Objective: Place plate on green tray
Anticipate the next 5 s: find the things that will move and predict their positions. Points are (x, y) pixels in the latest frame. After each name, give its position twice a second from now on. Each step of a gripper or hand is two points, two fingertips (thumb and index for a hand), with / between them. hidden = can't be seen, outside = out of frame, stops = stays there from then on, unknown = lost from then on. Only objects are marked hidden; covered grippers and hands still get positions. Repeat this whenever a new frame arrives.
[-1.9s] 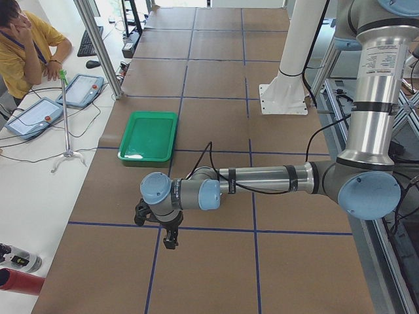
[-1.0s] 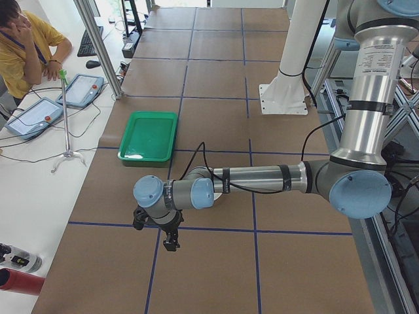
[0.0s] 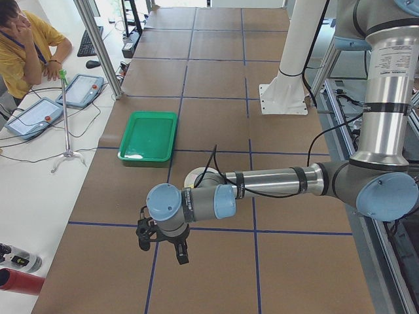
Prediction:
white plate with yellow cutlery: (204, 185) (204, 185) (204, 185) (204, 185) (204, 185) (204, 185) (199, 182) (190, 176) (180, 170) (160, 160) (154, 151)
black robot gripper: (184, 264)/(183, 258) (188, 240)/(187, 235) (196, 212)/(196, 207) (202, 204)/(202, 199) (203, 211)/(204, 205) (201, 211)/(202, 204) (196, 208)/(197, 201) (187, 203)/(187, 197) (177, 198)/(178, 192) (157, 186)/(158, 181) (151, 173)/(152, 169)

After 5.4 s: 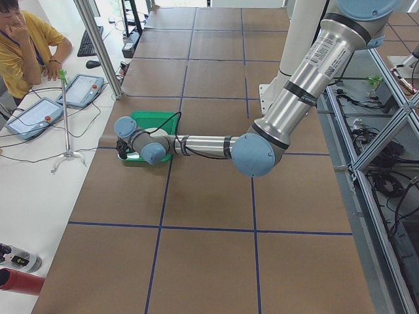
black robot gripper: (148, 163)/(149, 160) (148, 159)/(148, 156) (148, 156)/(148, 153) (149, 155)/(149, 152) (149, 156)/(149, 152) (147, 158)/(147, 154) (144, 161)/(145, 156) (140, 169)/(141, 165) (145, 188)/(145, 183) (163, 205)/(163, 200) (196, 222)/(196, 217)
human hand on the left: (9, 27)/(18, 19) (14, 29)/(20, 23) (18, 30)/(22, 26) stops

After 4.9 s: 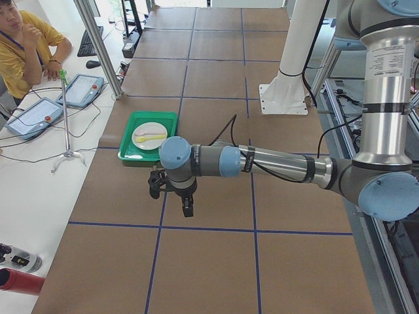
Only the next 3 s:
black robot gripper: (189, 217)/(189, 211) (216, 235)/(216, 230) (213, 237)/(213, 232) (207, 236)/(206, 231) (203, 238)/(202, 233) (200, 241)/(199, 235) (197, 243)/(196, 237)

